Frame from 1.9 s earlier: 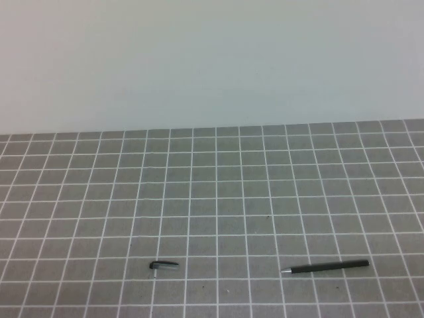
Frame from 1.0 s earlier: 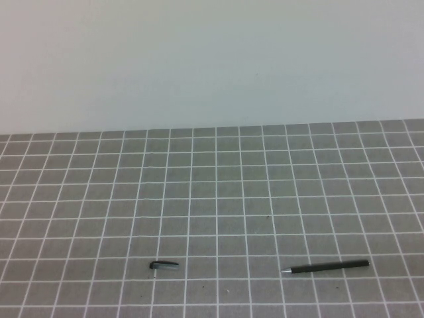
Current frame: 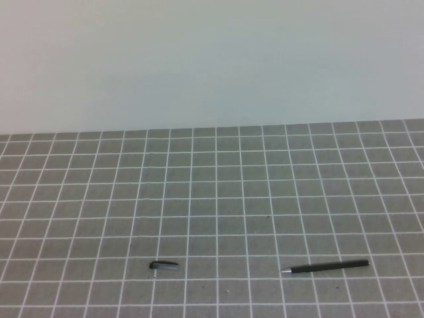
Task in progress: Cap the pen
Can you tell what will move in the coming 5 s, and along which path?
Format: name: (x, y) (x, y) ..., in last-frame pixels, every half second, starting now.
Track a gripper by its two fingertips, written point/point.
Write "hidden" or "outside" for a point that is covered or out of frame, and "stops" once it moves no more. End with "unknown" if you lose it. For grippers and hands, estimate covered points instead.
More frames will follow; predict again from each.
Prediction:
black pen: (325, 267) (325, 267) (325, 267) (325, 267) (325, 267) (325, 263) (305, 252) (292, 247) (304, 251) (322, 250) (335, 245)
left gripper: outside (25, 284)/(25, 274) (39, 279)/(40, 268) (49, 276)/(50, 265) (51, 277)/(53, 266) (58, 287)/(59, 275) (62, 281)/(67, 265) (78, 267)/(89, 247) (117, 262)/(132, 242) (141, 268)/(158, 248) (142, 285)/(159, 264)
right gripper: outside outside (409, 273)/(383, 254) (387, 280)/(367, 262) (370, 288)/(355, 268) (368, 289)/(354, 266) (344, 276)/(336, 258) (324, 266)/(322, 253) (332, 270)/(331, 257) (346, 270)/(346, 256) (359, 266)/(359, 252)

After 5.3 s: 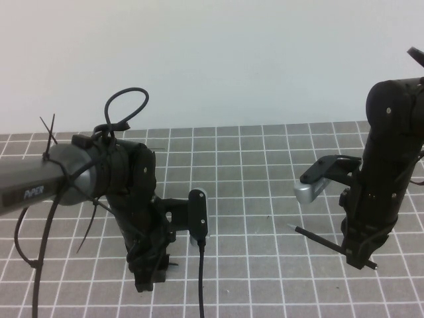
black pen: (333, 246) (331, 245) (328, 242) (327, 241) (327, 240) (323, 233) (286, 240) (236, 277) (212, 315) stops
pen cap with black clip: (164, 266) (165, 269) (165, 269) (165, 269) (162, 271) (143, 232) (105, 213) (91, 231) (122, 248) (139, 256) (139, 265)
left gripper: (144, 290)/(159, 267) (138, 267)/(156, 243) (147, 281)/(163, 259) (151, 287)/(165, 265) (148, 290)/(161, 268) (133, 245)/(141, 229) (100, 220)/(104, 209) (88, 236)/(92, 224) (118, 253)/(123, 237) (135, 262)/(141, 245) (135, 270)/(142, 254)
right gripper: (356, 267)/(356, 252) (354, 266)/(354, 252) (352, 264)/(352, 251) (350, 263)/(351, 249) (349, 262)/(350, 248) (344, 256)/(347, 243) (310, 268)/(315, 255) (269, 297)/(275, 289) (254, 317)/(260, 317) stops

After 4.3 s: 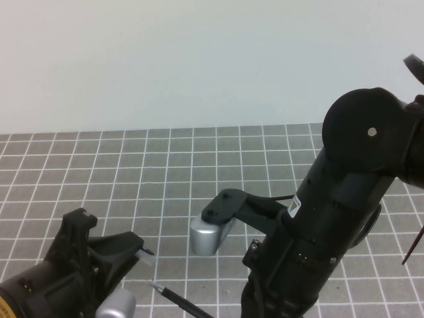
black pen: (209, 317) (210, 317) (210, 317) (210, 317) (209, 317) (202, 317) (197, 317) (202, 317) (208, 317) (208, 317) (218, 307)
pen cap with black clip: (139, 253) (139, 261) (139, 270) (139, 270) (140, 278) (140, 278) (135, 275) (154, 297) (162, 302) (164, 297) (179, 281)
left gripper: (134, 258)/(140, 241) (135, 267)/(141, 250) (136, 276)/(142, 259) (136, 276)/(142, 259) (137, 285)/(144, 268) (136, 284)/(143, 267) (131, 282)/(138, 266) (150, 304)/(157, 288) (156, 309)/(163, 293) (160, 305)/(165, 286) (154, 299)/(157, 271)
right gripper: (252, 317)/(258, 317) (251, 317)/(258, 317) (251, 317)/(258, 317) (251, 317)/(258, 317) (250, 317)/(256, 317) (242, 317)/(249, 317) (234, 317)/(241, 317) (240, 317)/(248, 317) (246, 317)/(253, 317) (246, 317)/(253, 317) (251, 310)/(259, 310)

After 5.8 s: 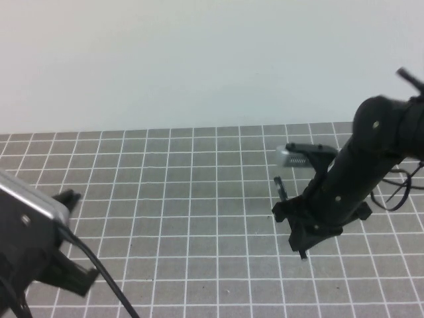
black pen: (292, 221) (289, 229) (286, 238) (285, 241) stops
pen cap with black clip: (280, 187) (276, 198) (272, 208) (270, 212) stops
left gripper: (91, 282)/(77, 195) (80, 277)/(62, 188) (69, 272)/(48, 181) (57, 277)/(34, 183) (43, 287)/(20, 192) (29, 298)/(6, 200) stops
right gripper: (296, 248)/(305, 242) (302, 231)/(302, 216) (307, 214)/(298, 189) (336, 231)/(324, 204) (380, 270)/(372, 247) (423, 309)/(419, 289) outside outside outside outside outside

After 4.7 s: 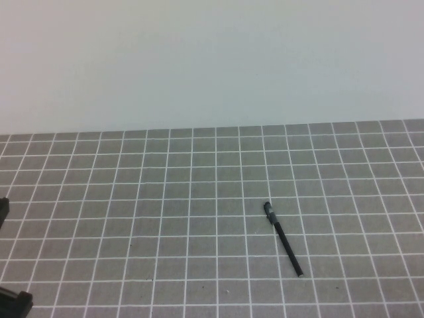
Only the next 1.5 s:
left gripper: (30, 299)/(7, 200) (30, 299)/(7, 200) (30, 299)/(7, 200) (28, 311)/(12, 195)

